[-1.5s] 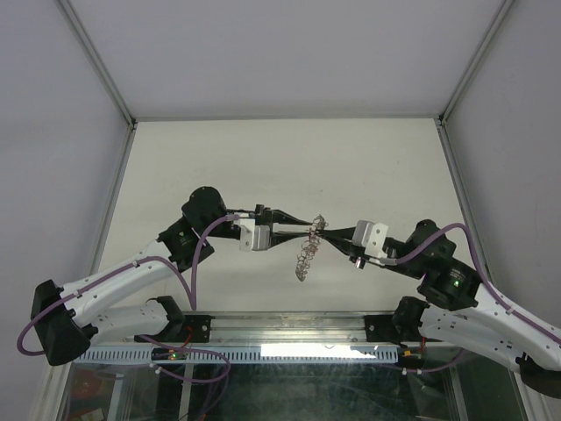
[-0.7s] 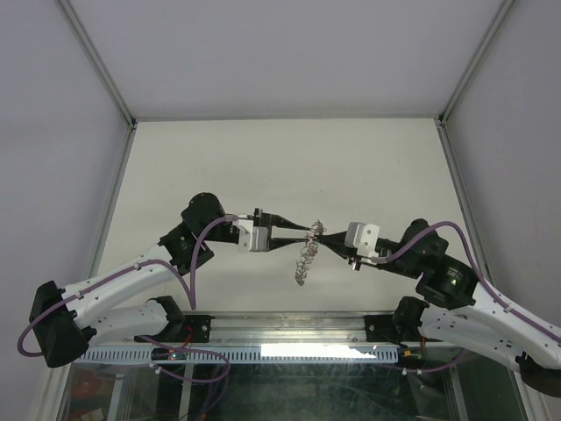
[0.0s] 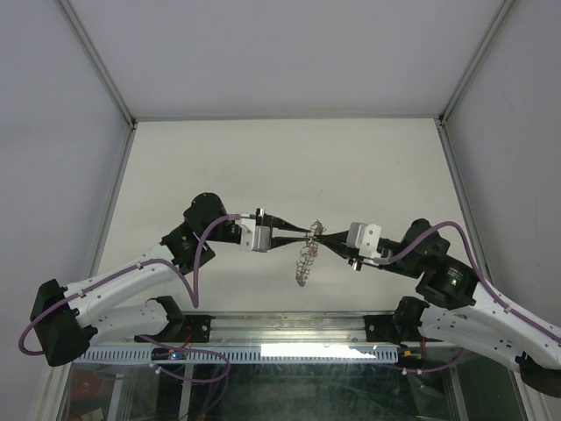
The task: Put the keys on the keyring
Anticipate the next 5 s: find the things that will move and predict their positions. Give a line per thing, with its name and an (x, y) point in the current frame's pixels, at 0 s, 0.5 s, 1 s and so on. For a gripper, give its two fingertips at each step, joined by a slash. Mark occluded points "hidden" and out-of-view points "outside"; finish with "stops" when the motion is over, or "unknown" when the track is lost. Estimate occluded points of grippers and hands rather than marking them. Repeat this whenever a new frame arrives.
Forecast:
metal disc with keyrings: (309, 253) (308, 255) (307, 257) (302, 262) (294, 270) (298, 271) stops
key with red tag: hidden hidden (316, 258) (311, 260) (305, 266) (315, 277) stops
key with red tag: (309, 240) hidden hidden hidden (300, 244) (294, 245) (293, 246) hidden hidden hidden hidden
robot's left gripper: (311, 233)/(311, 238) (312, 235)/(311, 237) (312, 237)/(312, 238) (306, 236)/(306, 237) (306, 236)/(306, 236) (306, 234)/(306, 236) (300, 219)/(305, 229) (298, 231)/(316, 247) (312, 264)/(320, 274) (314, 268)/(320, 276) (320, 273)/(321, 274)
robot's right gripper: (313, 237)/(313, 237) (312, 236)/(312, 236) (312, 238)/(313, 235) (313, 239)/(316, 229) (307, 243)/(310, 234) (317, 235)/(322, 228) (337, 228)/(344, 227) (344, 233)/(351, 233) (346, 238)/(353, 238) stops

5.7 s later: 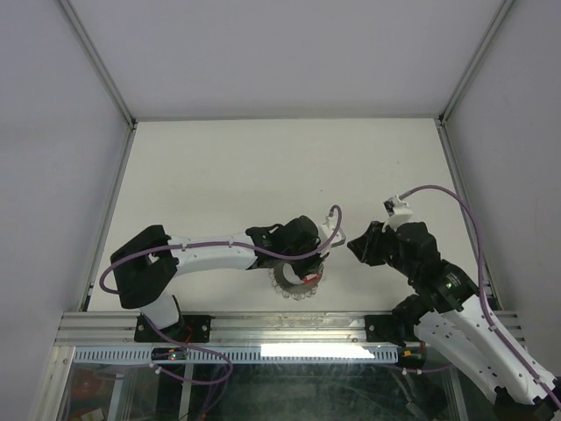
metal disc with keyrings: (296, 272) (287, 268) (281, 264) (280, 262) (280, 261) (280, 260) (281, 260) (282, 260) (285, 259) (292, 257) (294, 258)
key with red tag: (309, 276) (295, 270) (285, 266) (284, 262) (283, 259) (284, 258) (285, 256) (286, 256) (286, 255) (286, 250) (287, 249)
robot's left gripper: (317, 271)/(318, 272) (304, 266)/(304, 267) (293, 261)/(293, 262) (292, 259)/(292, 259) (293, 254)/(293, 255) (294, 253)/(294, 254) (295, 252)/(295, 252) (296, 251)/(296, 252) (296, 250)/(296, 251) (294, 242)/(294, 243) (292, 242)/(292, 243)
robot's right gripper: (349, 244)/(354, 243) (333, 241)/(338, 238) (321, 257)/(325, 249) (308, 273)/(309, 263) (297, 269)/(298, 262) (293, 270)/(297, 259) (293, 266)/(297, 256) (293, 261)/(295, 257) (294, 257)/(294, 257) (300, 253)/(301, 252) (303, 251)/(304, 251)

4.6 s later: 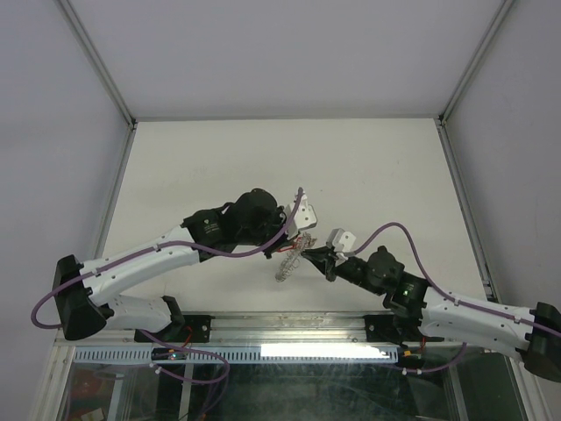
metal disc with keyrings: (294, 257) (295, 259) (296, 259) (295, 258) (298, 259) (301, 260) (319, 244) (342, 223) (321, 243) (305, 246) (293, 250)
key with red tag: (286, 248) (288, 249) (288, 250) (289, 253) (291, 255) (294, 257) (314, 238) (341, 215) hidden hidden (312, 231)
robot's left gripper: (292, 241)/(292, 242) (292, 242)/(292, 243) (292, 243)/(292, 244) (294, 248)/(294, 249) (296, 252)/(297, 252) (299, 255)/(299, 256) (290, 240)/(294, 252) (260, 212)/(281, 231) (248, 204)/(274, 221) (238, 200)/(266, 215) (231, 203)/(261, 213)
robot's right gripper: (302, 252)/(302, 251) (304, 251)/(304, 251) (305, 249)/(305, 249) (306, 246)/(306, 246) (306, 244)/(307, 243) (307, 243)/(307, 243) (316, 234)/(316, 233) (346, 207)/(346, 207) (326, 223)/(326, 223) (288, 229)/(289, 228) (294, 205)/(316, 197)

